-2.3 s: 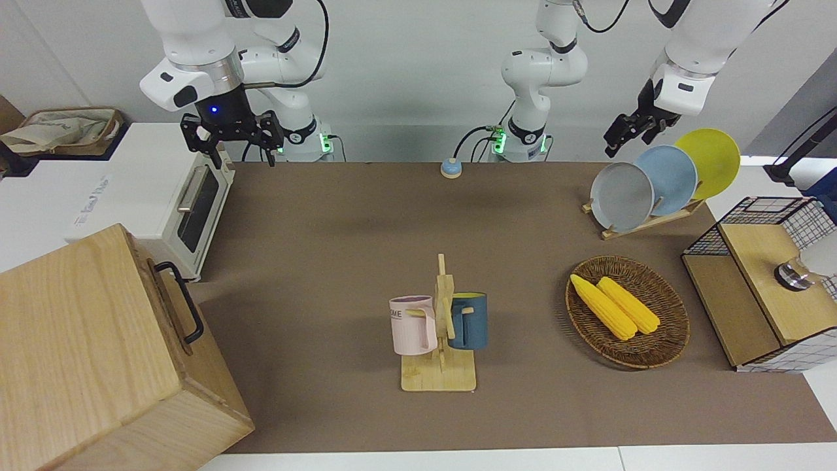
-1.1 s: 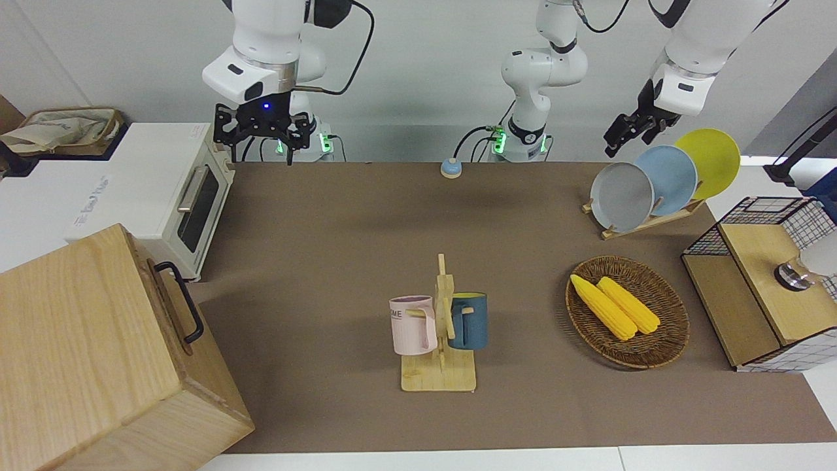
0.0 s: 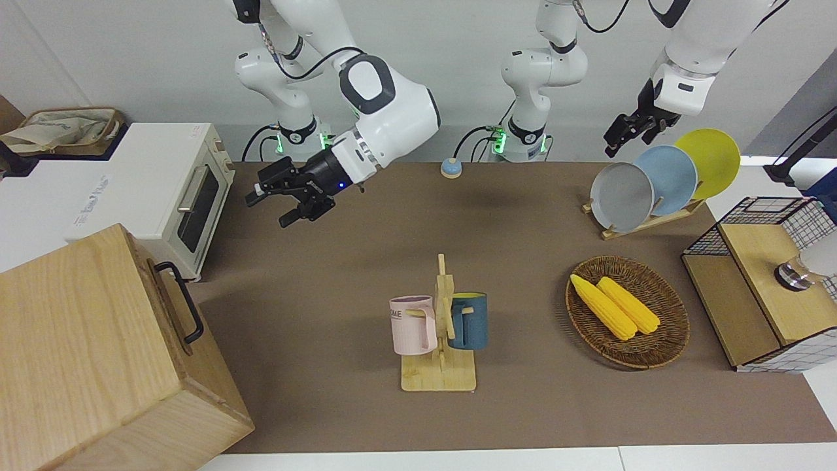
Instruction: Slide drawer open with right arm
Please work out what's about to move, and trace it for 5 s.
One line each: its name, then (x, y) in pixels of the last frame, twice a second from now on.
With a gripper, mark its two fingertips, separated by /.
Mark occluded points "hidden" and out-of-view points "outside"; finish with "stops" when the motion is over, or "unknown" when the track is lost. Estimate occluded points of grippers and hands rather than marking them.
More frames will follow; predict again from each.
wooden drawer with black handle: (114, 351) (114, 351) (114, 351) (114, 351) (114, 351) (114, 351) (115, 351) (130, 343) (163, 324) (196, 306) (217, 294)
small green packet: hidden hidden hidden hidden hidden hidden hidden (152, 310) (175, 299) (212, 279) (236, 266)
robot's right gripper: (248, 201)/(279, 221) (252, 237)/(273, 258) (218, 258)/(241, 279) (194, 284)/(220, 302) (175, 295)/(198, 311) (172, 300)/(188, 312) (180, 309)/(185, 313) (190, 303)/(195, 307) (235, 280)/(239, 284) (277, 257)/(280, 261) (298, 245)/(301, 249)

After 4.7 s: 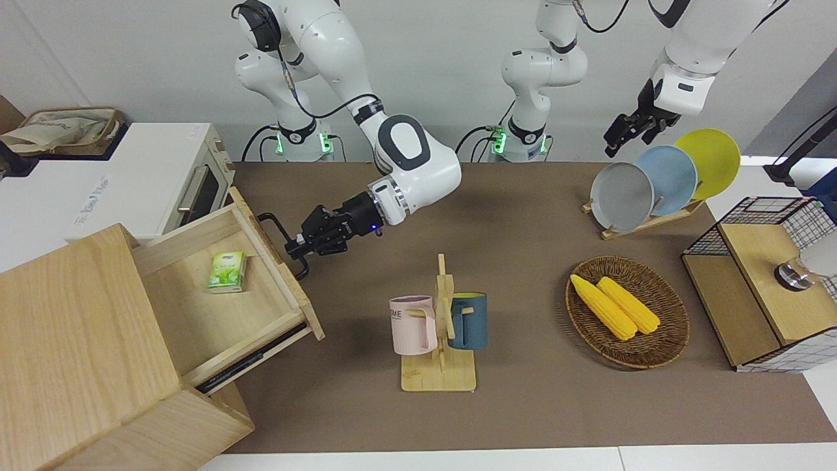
wooden drawer with black handle: (209, 298) (223, 290) (237, 282) stops
small green packet: (228, 271) (243, 262) (258, 252) stops
robot's right gripper: (288, 250)/(291, 254) (303, 240)/(306, 244) (318, 231)/(321, 235) (322, 228)/(326, 232) (320, 211)/(331, 227) (326, 203)/(342, 226) (342, 187)/(357, 211) (341, 175)/(363, 196) (336, 160)/(371, 176) (289, 142)/(335, 148) (231, 139)/(280, 142)

